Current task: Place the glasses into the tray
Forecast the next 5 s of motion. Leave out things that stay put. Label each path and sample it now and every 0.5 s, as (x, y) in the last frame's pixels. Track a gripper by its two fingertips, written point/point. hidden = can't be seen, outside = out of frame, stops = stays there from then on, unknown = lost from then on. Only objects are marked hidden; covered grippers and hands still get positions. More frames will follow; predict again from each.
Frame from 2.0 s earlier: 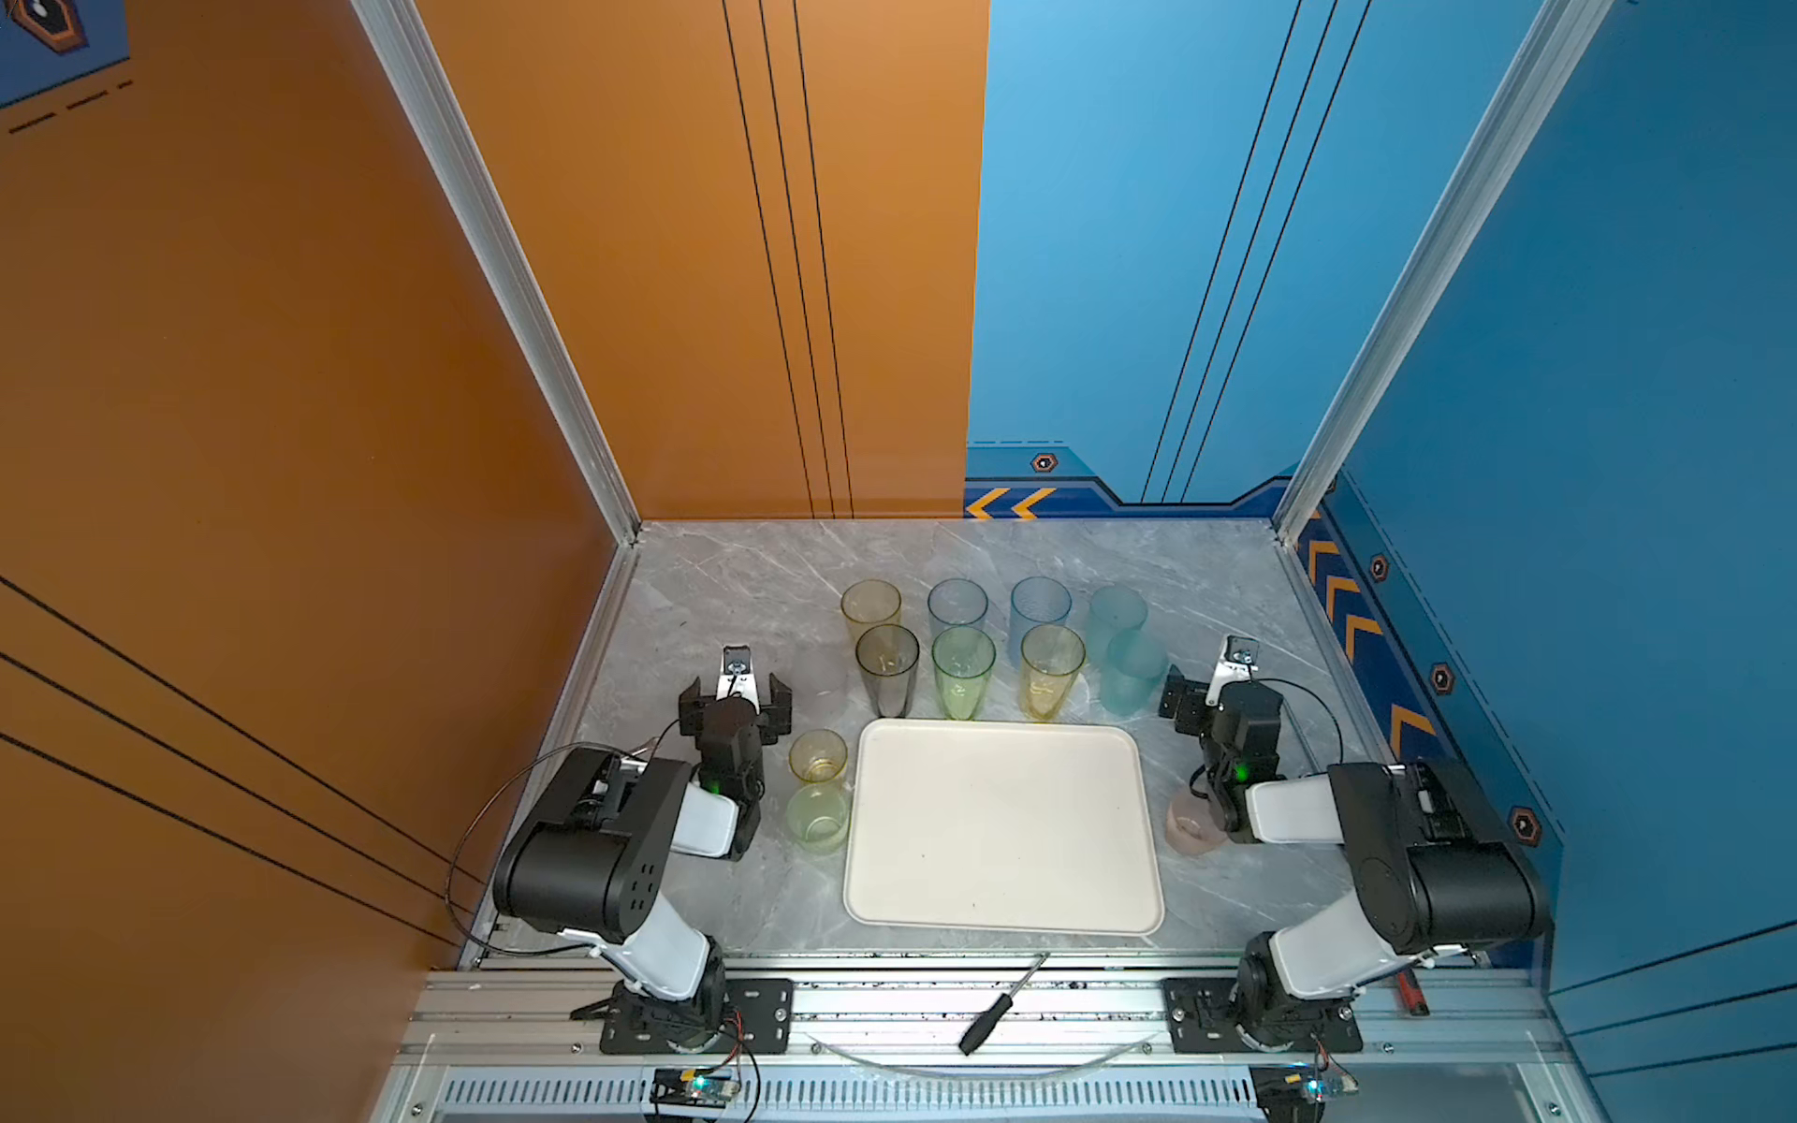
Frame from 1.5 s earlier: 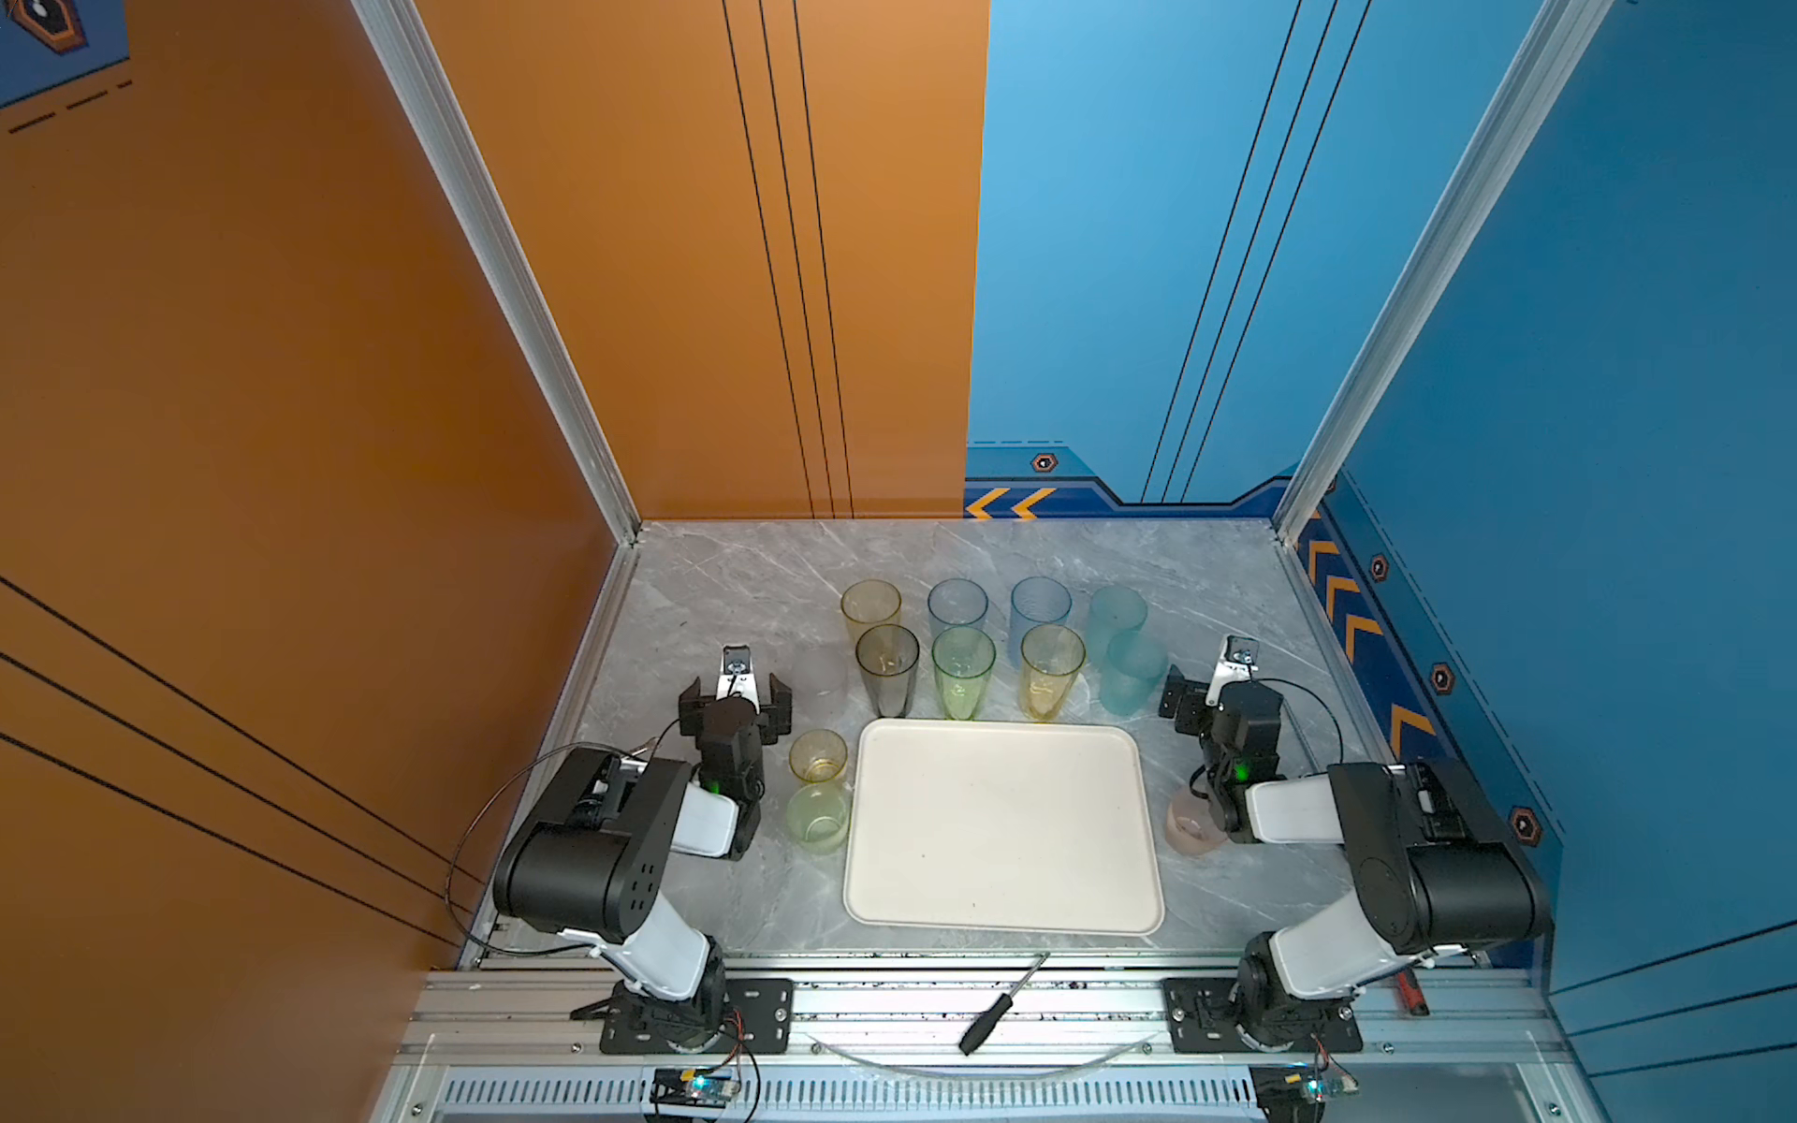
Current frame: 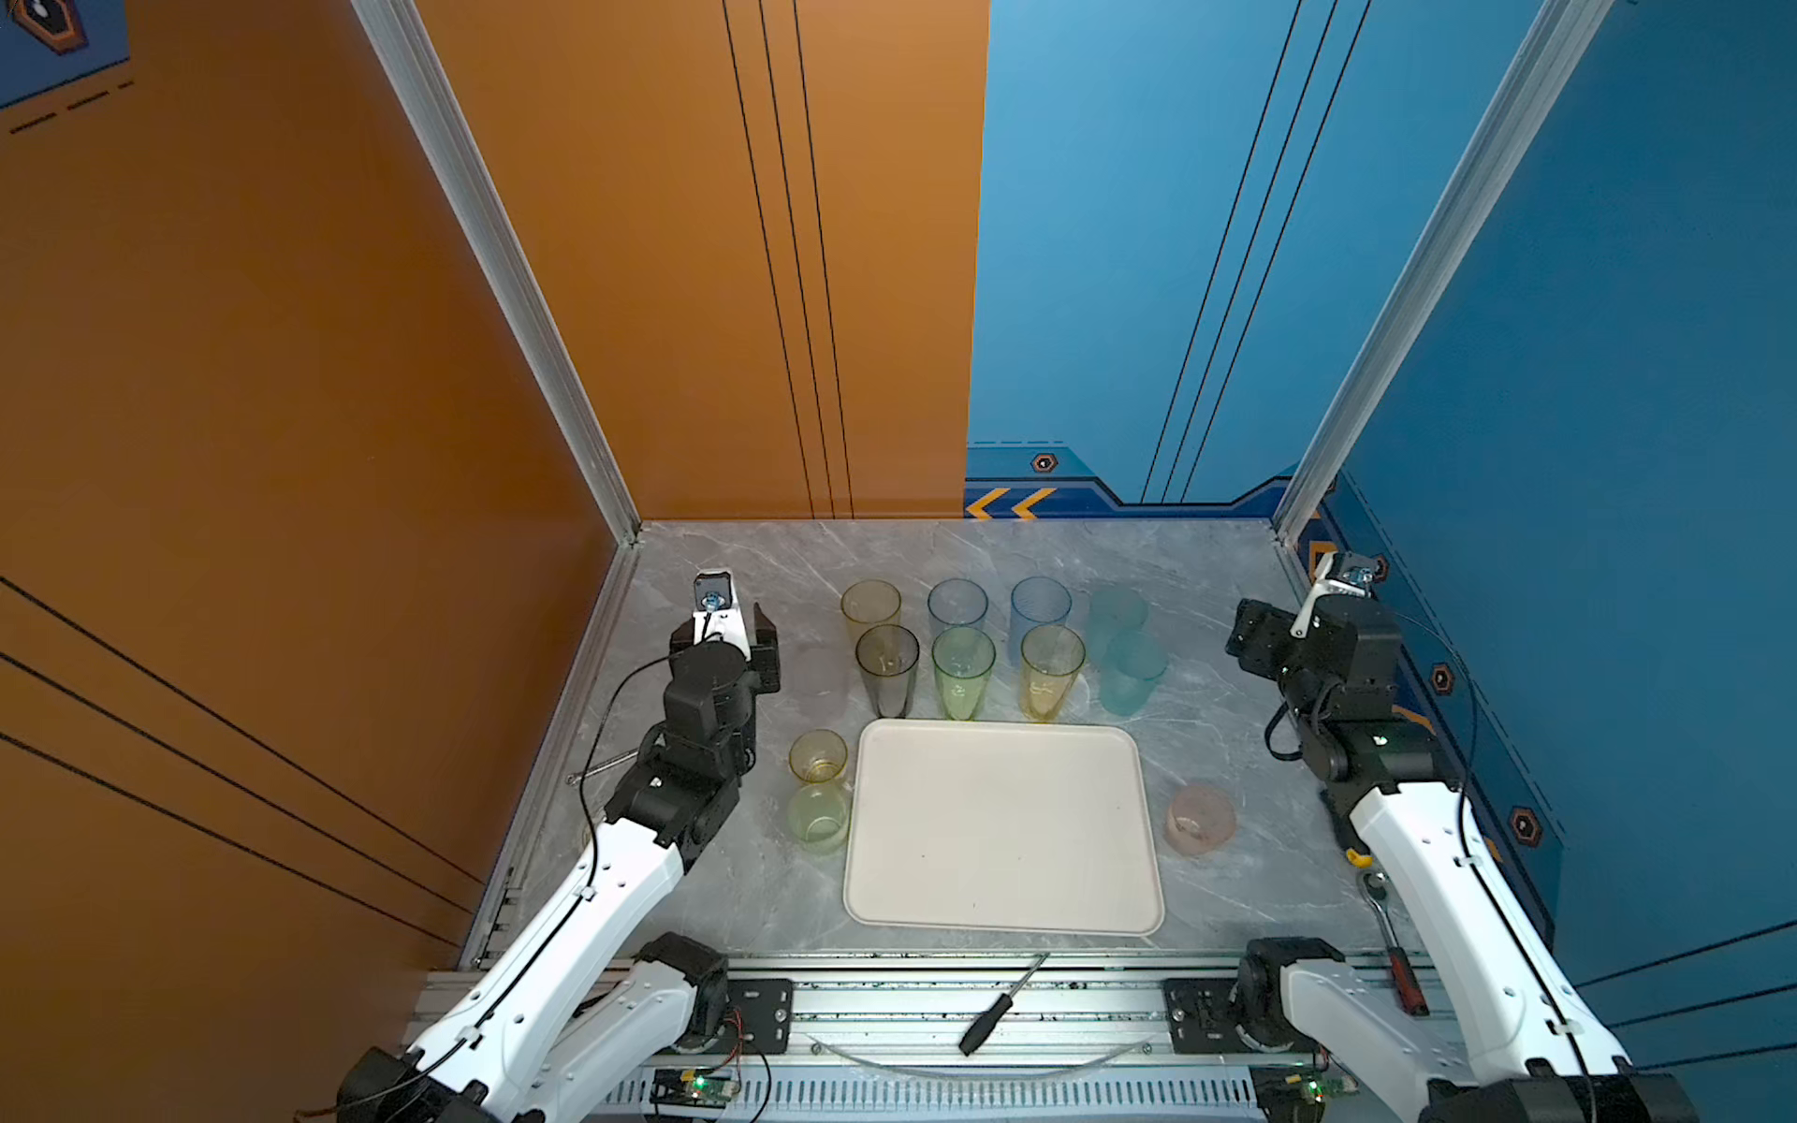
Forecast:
small pink glass: (1199, 817) (1199, 817) (1199, 817) (1199, 817) (1196, 816) (1156, 780) (1061, 724) (931, 746) (898, 741) stops
robot's left gripper: (705, 613)/(757, 609) (725, 648)/(768, 647) (726, 652)/(768, 649) (728, 653)/(769, 650) (729, 654)/(769, 651) (731, 657)/(770, 654) (731, 662)/(771, 660) (737, 676)/(776, 673) stops
robot's right gripper: (1247, 606)/(1312, 628) (1231, 755)/(1280, 772) (1219, 800)/(1260, 815) (1219, 811)/(1250, 821) (1228, 817)/(1234, 818) (1217, 798)/(1219, 798) (1087, 716)/(1088, 715) (953, 723)/(954, 722) (919, 717)/(920, 716) stops

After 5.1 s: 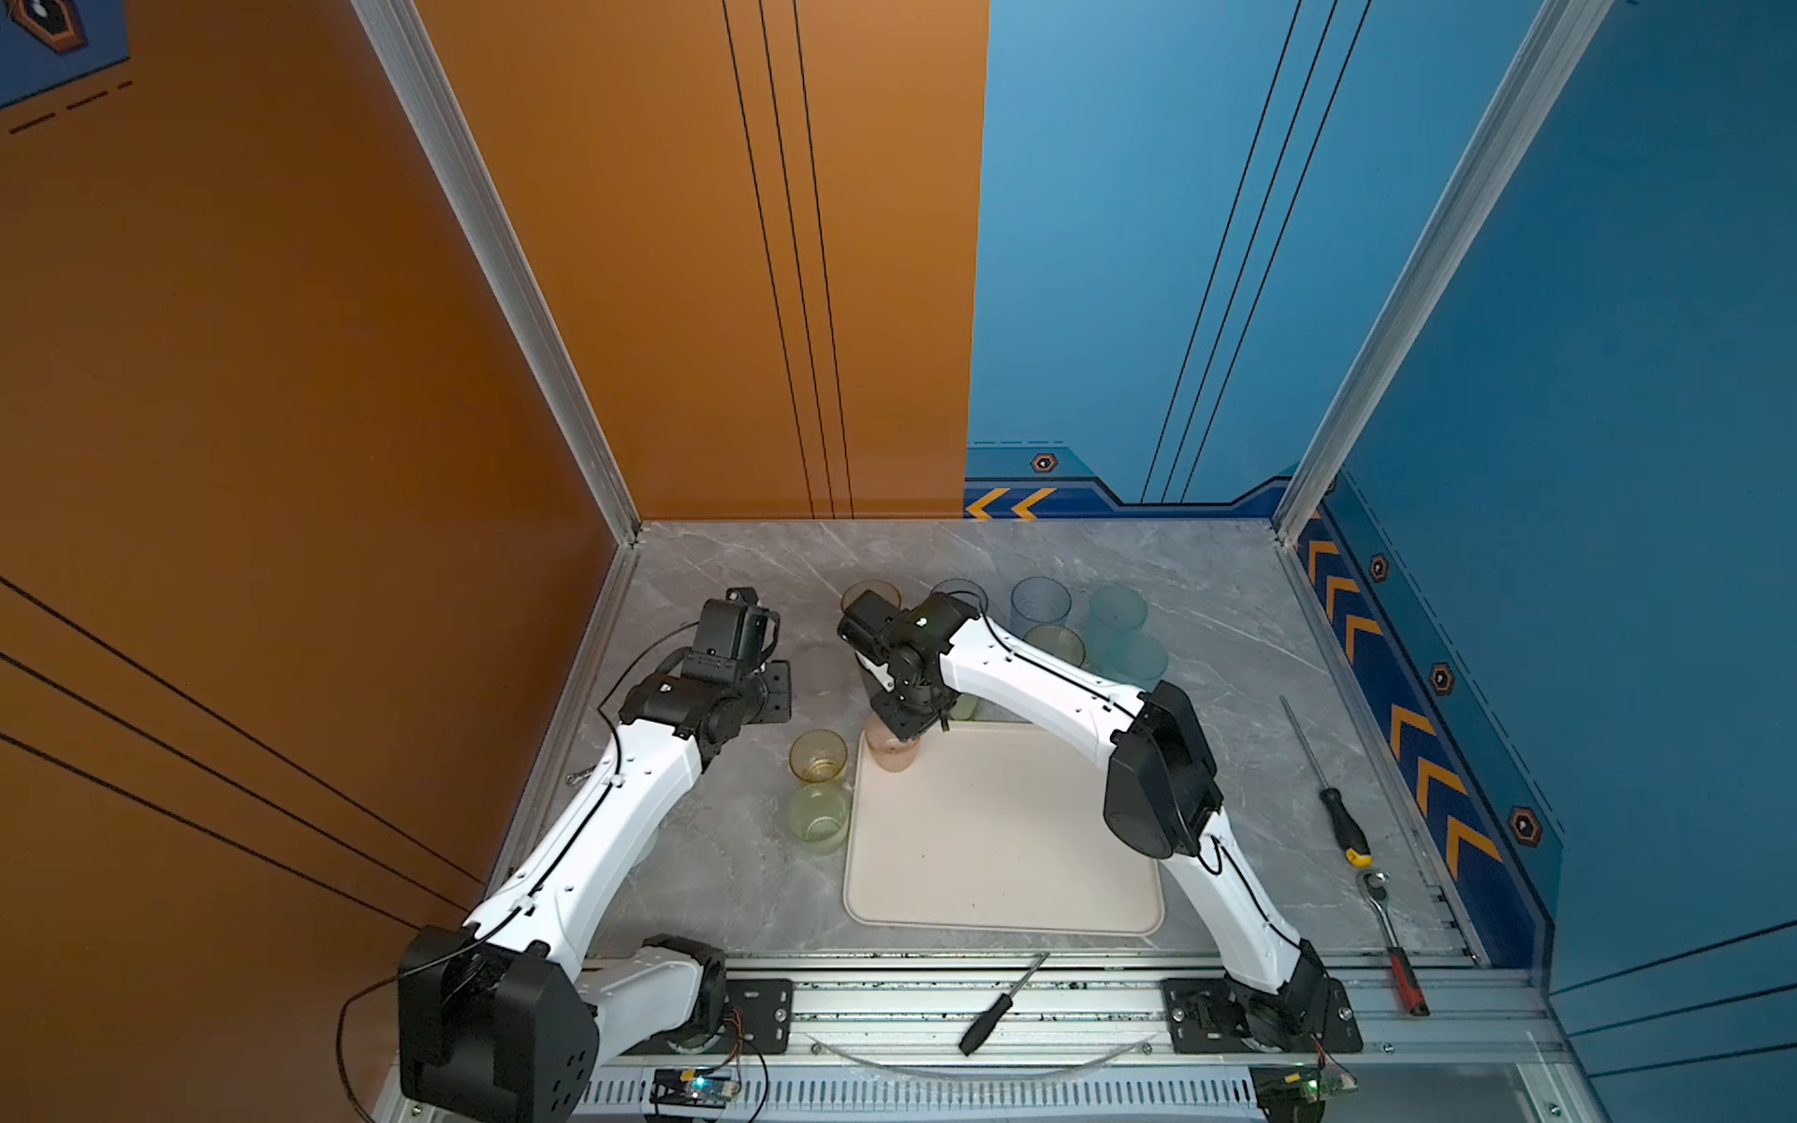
small yellow glass: (817, 758) (817, 758) (817, 758) (817, 758) (821, 758) (825, 757) (821, 742) (839, 698) (960, 736) stops
robot's left gripper: (744, 686)/(783, 684) (757, 699)/(789, 699) (783, 728)/(805, 728) (788, 738)/(804, 738) (791, 750)/(805, 750) (798, 755)/(801, 755) (787, 747)/(789, 747) (812, 686)/(814, 686) (934, 720)/(936, 720) stops
robot's right gripper: (908, 725)/(924, 712) (914, 699)/(935, 683) (998, 676)/(1024, 665) (1011, 673)/(1036, 663) (1014, 671)/(1040, 662) (1014, 673)/(1040, 663) (1016, 677)/(1042, 668) (1059, 668)/(1086, 661) (1089, 664)/(1117, 661) stops

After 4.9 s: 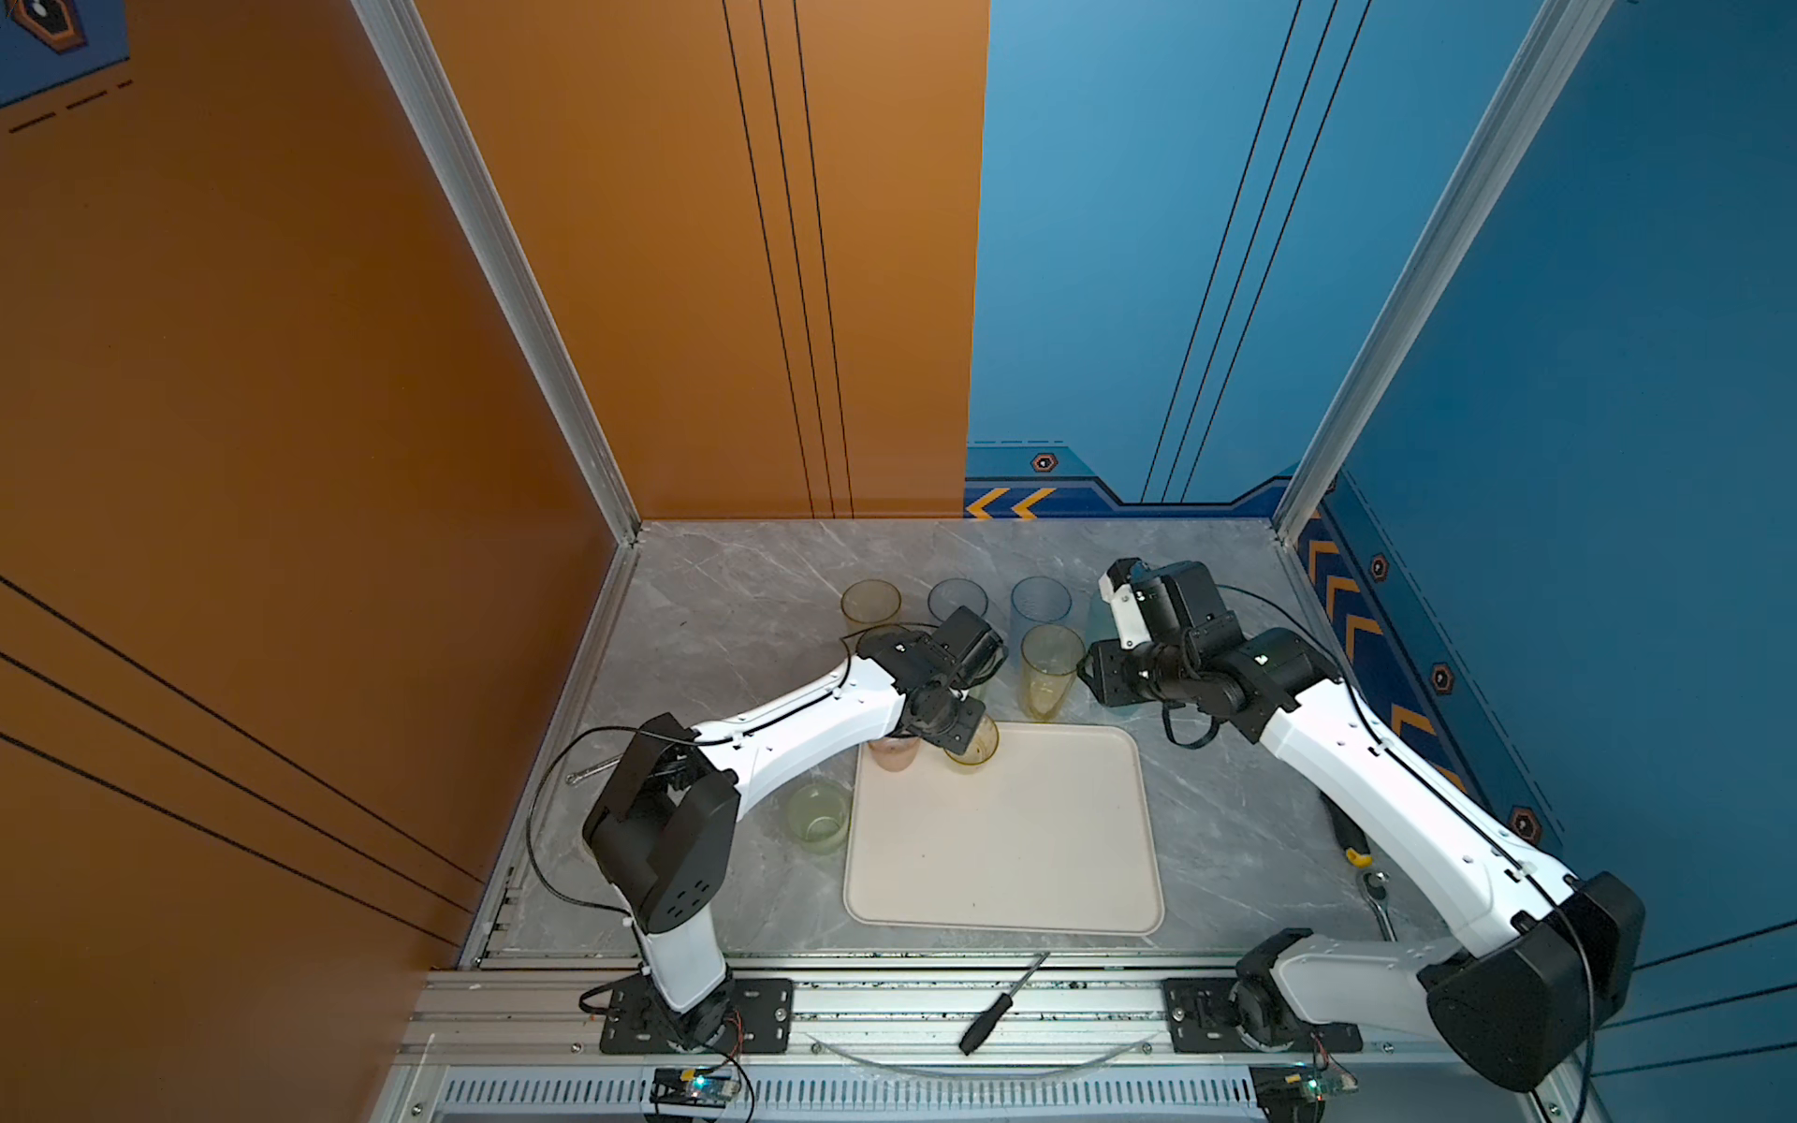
robot's left gripper: (947, 723)/(948, 724) (946, 724)/(947, 725) (944, 723)/(950, 726) (944, 718)/(952, 722) (888, 666)/(897, 669) (766, 667)/(777, 667) (754, 667)/(764, 665) (745, 666)/(756, 664) (743, 665)/(753, 664) (732, 667)/(743, 665) (724, 673)/(736, 671)
robot's right gripper: (1082, 670)/(1110, 666) (1079, 672)/(1107, 668) (1079, 672)/(1107, 668) (1079, 672)/(1107, 668) (1058, 678)/(1086, 673) (877, 780)/(900, 762) (838, 797)/(860, 780) (834, 793)/(851, 780) (832, 793)/(847, 781) stops

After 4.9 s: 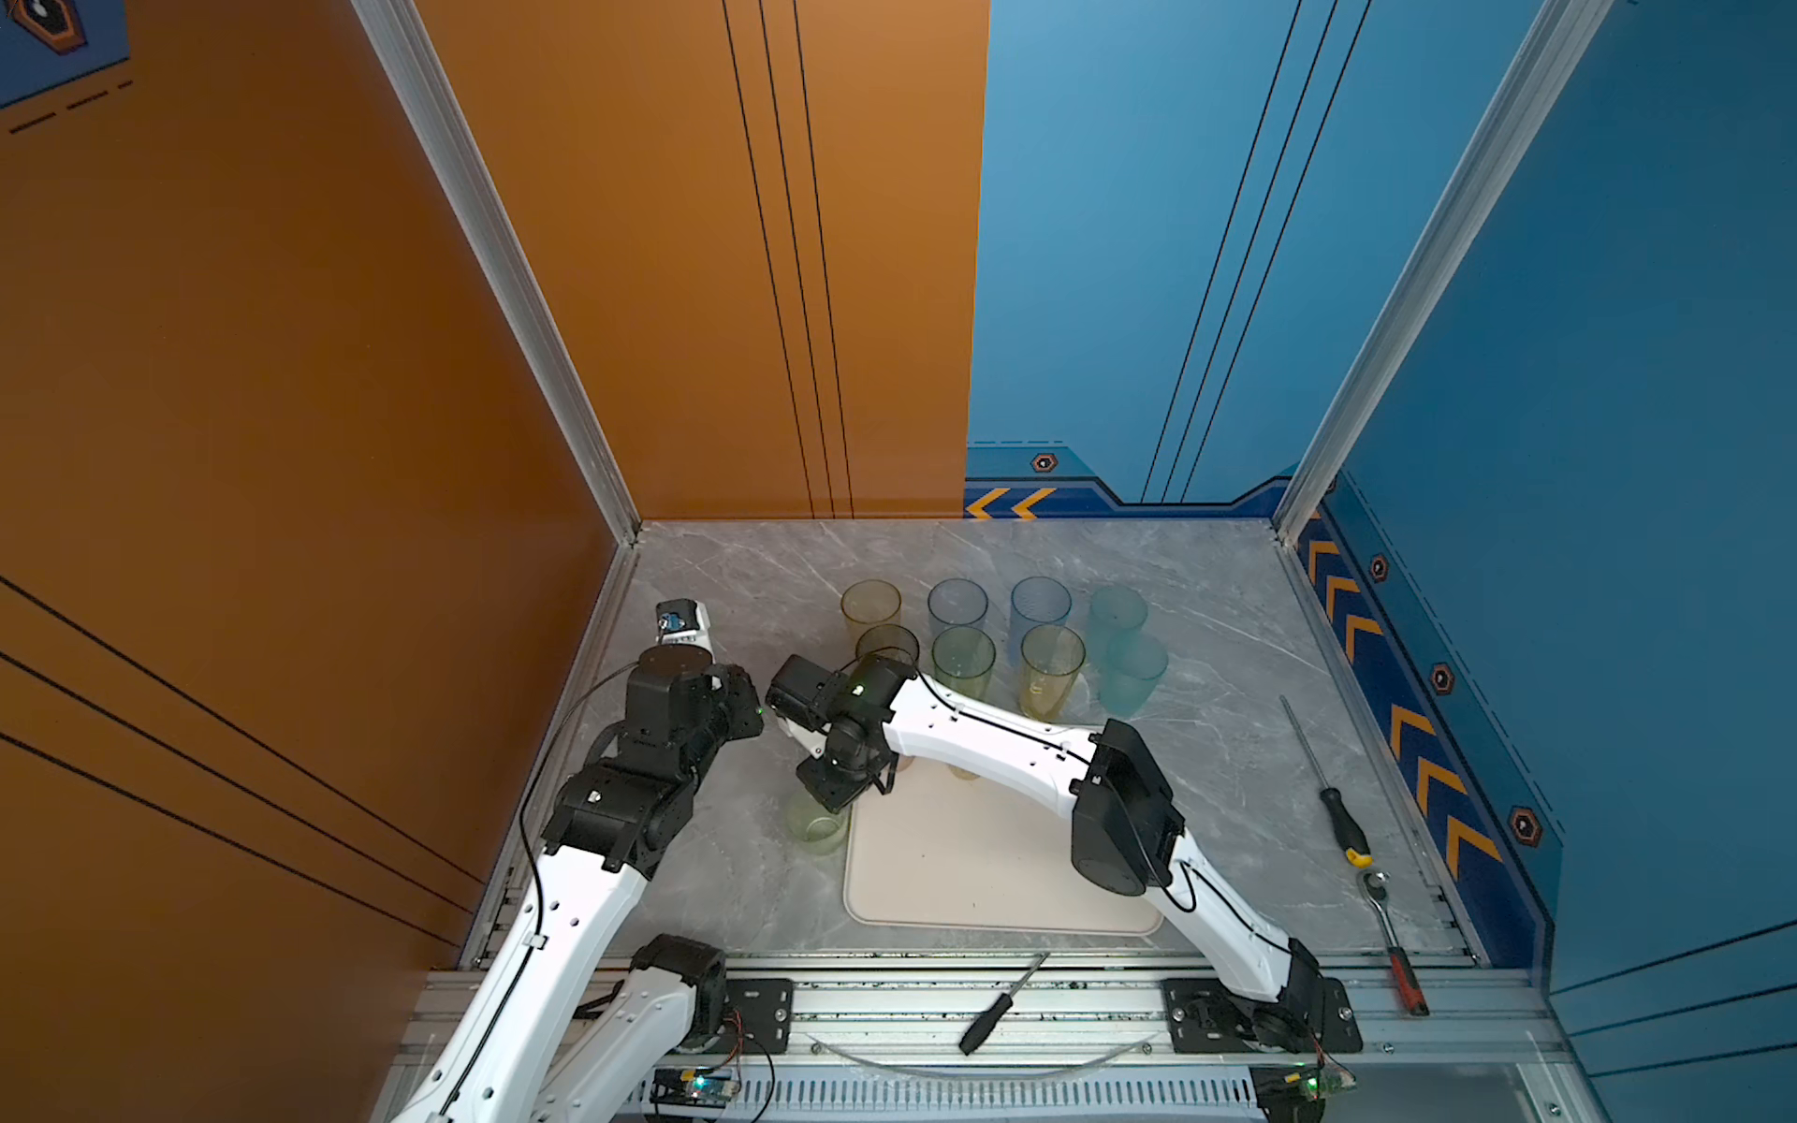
small green glass: (817, 817) (822, 805) (928, 722) (1011, 720) (1036, 731) stops
robot's left gripper: (725, 673)/(736, 671) (723, 677)/(734, 675) (729, 682)/(740, 680) (750, 693)/(760, 691) (754, 690)/(768, 688) (758, 688)/(775, 685) stops
robot's right gripper: (832, 796)/(839, 791) (842, 785)/(844, 783) (944, 688)/(946, 687) (1051, 709)/(1052, 709) (1066, 717)/(1067, 716) (1066, 727)/(1068, 727) (1070, 729)/(1072, 729) (1065, 733)/(1074, 731) (1059, 736)/(1070, 733) (1050, 734)/(1061, 732) (1042, 734)/(1062, 729)

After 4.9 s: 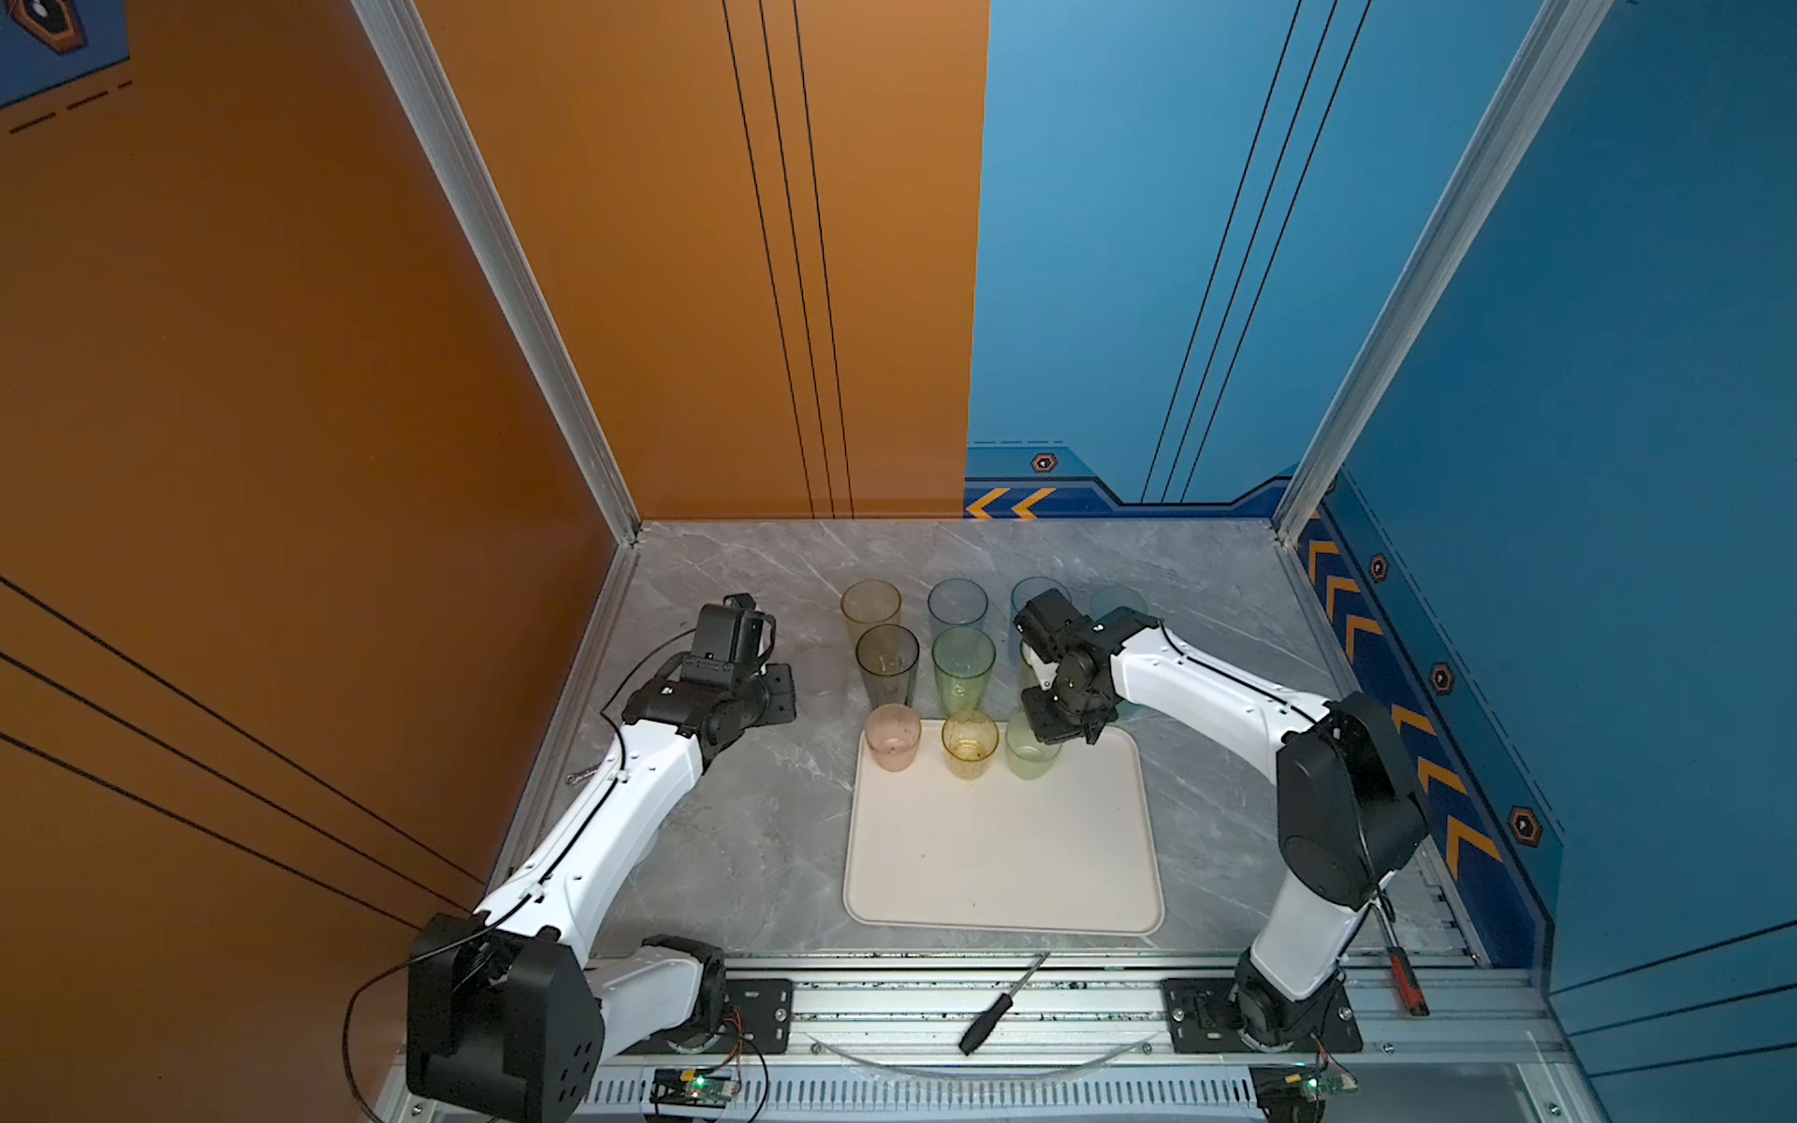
small clear glass: (814, 674) (814, 674) (814, 674) (814, 674) (814, 674) (857, 680) (962, 696) (1068, 712) (1132, 752) (1112, 752) (1109, 747)
robot's left gripper: (762, 691)/(781, 689) (767, 685)/(785, 683) (774, 667)/(792, 665) (781, 668)/(798, 666) (789, 674)/(797, 673) (785, 670)/(788, 670) (773, 622)/(776, 622) (1013, 622)/(1016, 625) (1121, 713)/(1122, 715) (1100, 718)/(1102, 720) (1099, 714)/(1101, 717)
robot's right gripper: (1045, 734)/(1060, 730) (1050, 705)/(1076, 699) (1115, 688)/(1146, 686) (1118, 693)/(1150, 692) (1115, 698)/(1147, 697) (1115, 704)/(1147, 702) (1159, 709)/(1191, 713) (1223, 692)/(1256, 701) (1219, 688)/(1251, 699) (1206, 682)/(1237, 692) (1199, 683)/(1229, 693)

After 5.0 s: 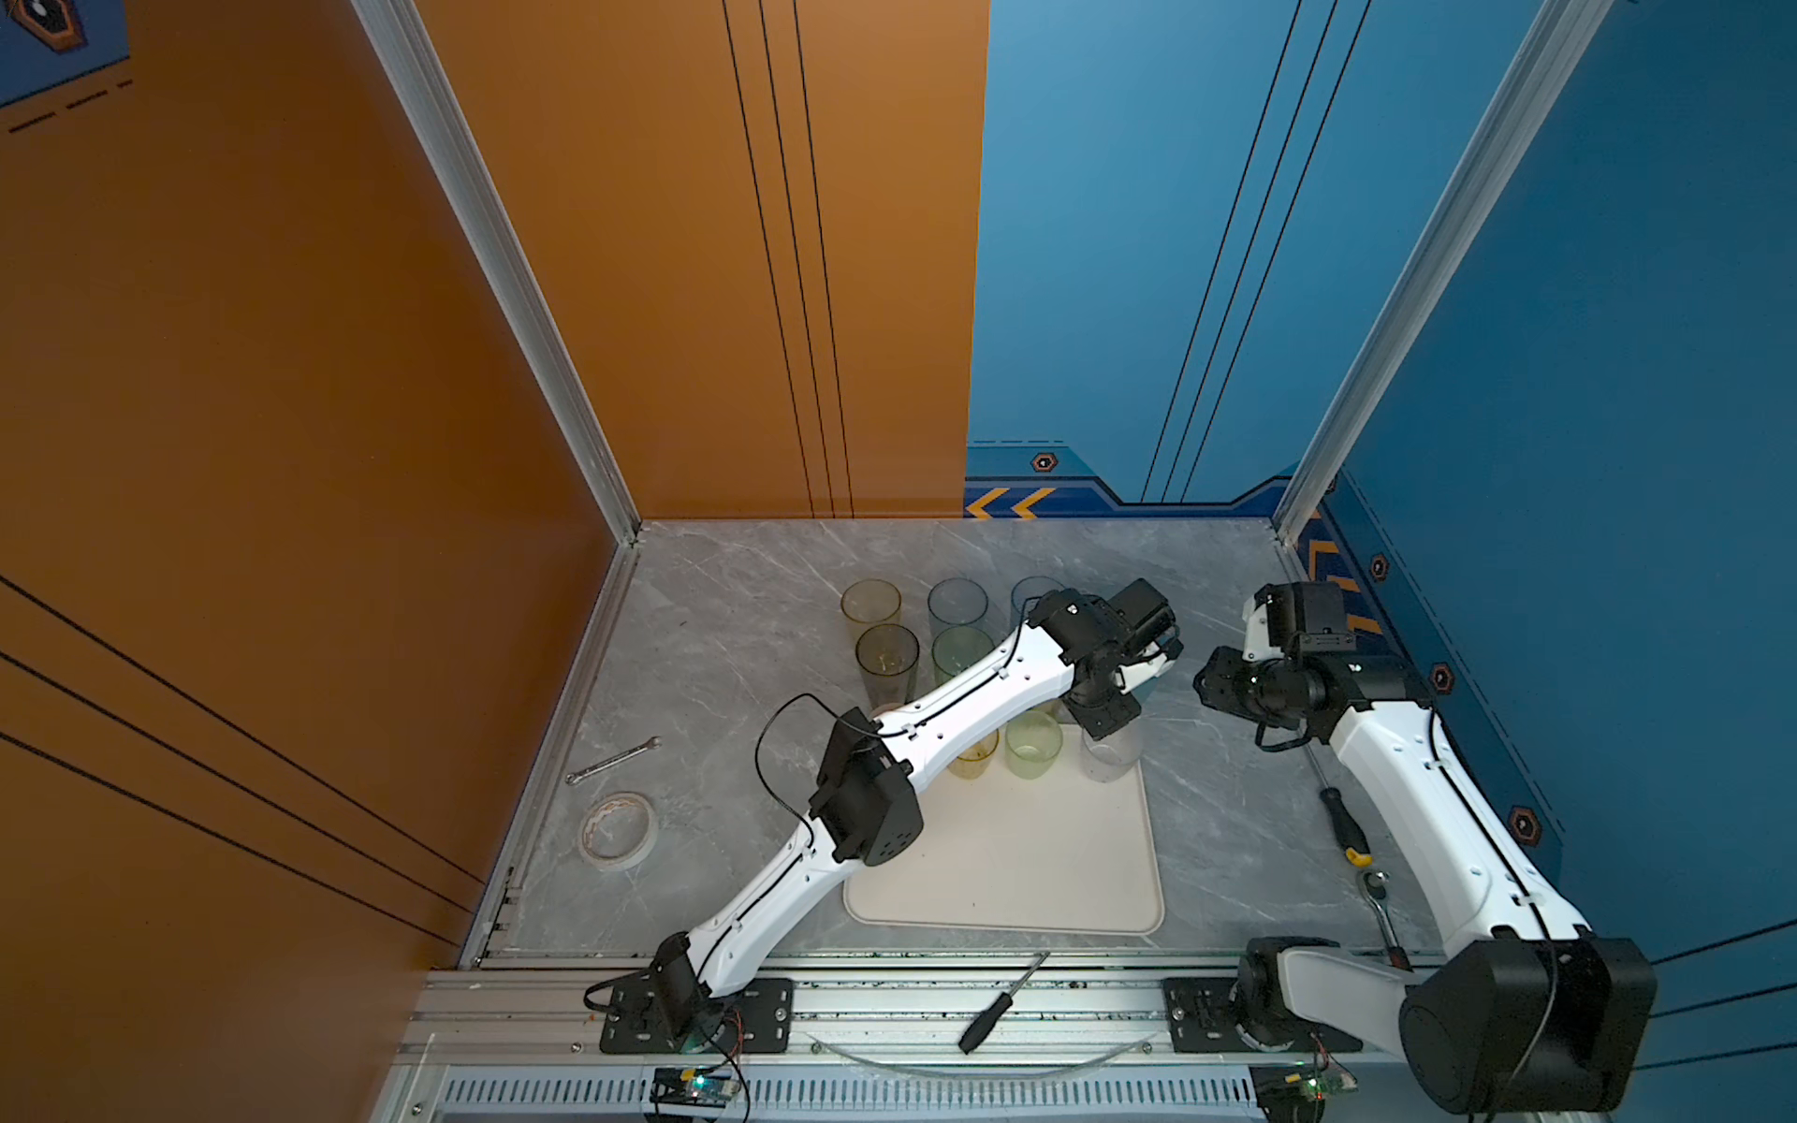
robot's left gripper: (1099, 714)/(1101, 717) (1096, 720)/(1098, 722) (1096, 718)/(1099, 721) (1098, 715)/(1102, 722) (1098, 711)/(1107, 722) (1107, 688)/(1117, 701) (1011, 593)/(1025, 603) (830, 613)/(847, 614) (813, 617)/(830, 617) stops
robot's right gripper: (1199, 683)/(1229, 693) (1197, 684)/(1227, 694) (1198, 684)/(1228, 695) (1199, 684)/(1229, 695) (1203, 684)/(1233, 695) (1208, 683)/(1238, 694) (1210, 673)/(1236, 683) (1169, 656)/(1188, 662) (1162, 650)/(1179, 654) (1154, 657)/(1166, 659) (1163, 659)/(1164, 659)

